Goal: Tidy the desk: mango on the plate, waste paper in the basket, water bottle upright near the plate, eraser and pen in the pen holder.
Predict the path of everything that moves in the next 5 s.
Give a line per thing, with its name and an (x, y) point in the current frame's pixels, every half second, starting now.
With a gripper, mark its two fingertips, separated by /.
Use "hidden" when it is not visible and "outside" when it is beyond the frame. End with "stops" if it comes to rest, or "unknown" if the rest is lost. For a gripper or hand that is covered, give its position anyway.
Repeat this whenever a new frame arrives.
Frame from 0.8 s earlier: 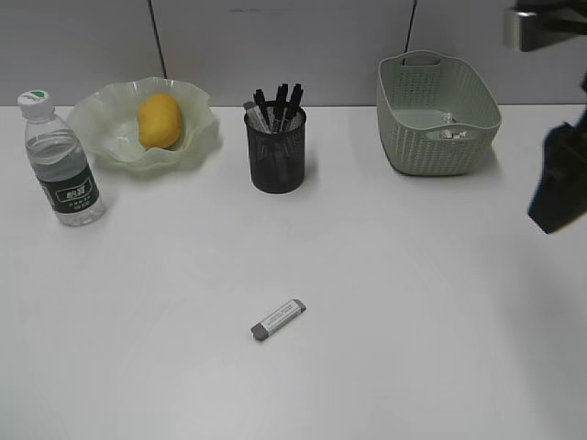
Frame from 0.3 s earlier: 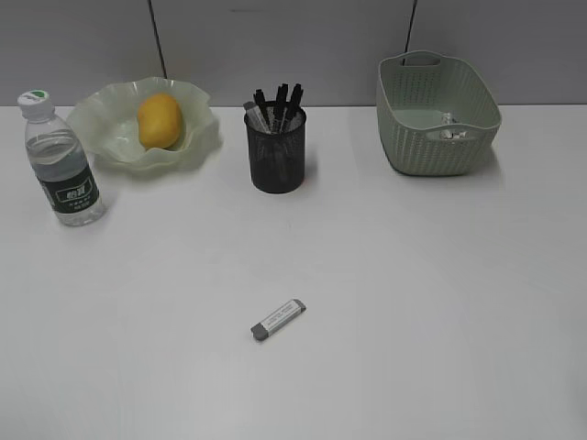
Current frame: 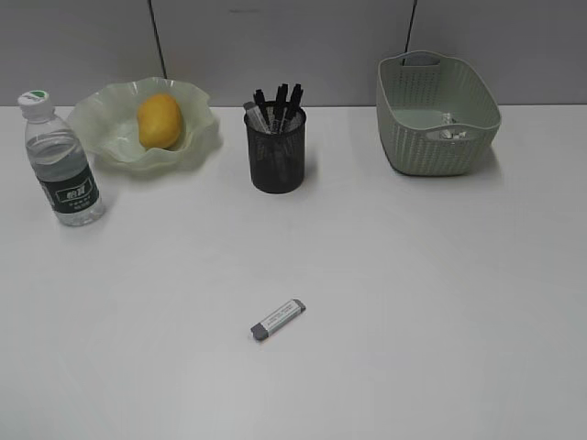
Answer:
grey and white eraser: (278, 319) (278, 319) (278, 319) (278, 319) (278, 319) (278, 319) (278, 319) (277, 319) (293, 256) (294, 163) (276, 82)
robot's left gripper: outside outside outside/(29, 152) (176, 199)/(210, 222) (244, 250)/(277, 276) (265, 280)/(296, 310) (271, 291)/(298, 319) (278, 300)/(297, 320) (289, 282)/(298, 292) (297, 74)/(308, 78) (277, 68)/(287, 70)

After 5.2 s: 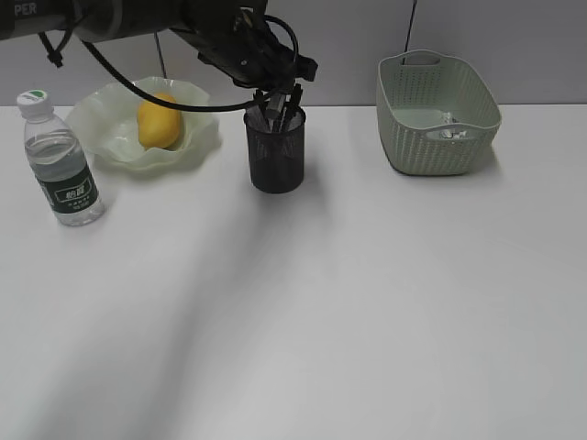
grey and white eraser: (276, 99) (277, 122) hidden hidden hidden hidden hidden hidden hidden hidden hidden
robot's left gripper: (279, 84)/(289, 86) (270, 89)/(298, 93) (242, 84)/(274, 88) (200, 79)/(235, 85) (101, 105)/(142, 117) outside outside stops

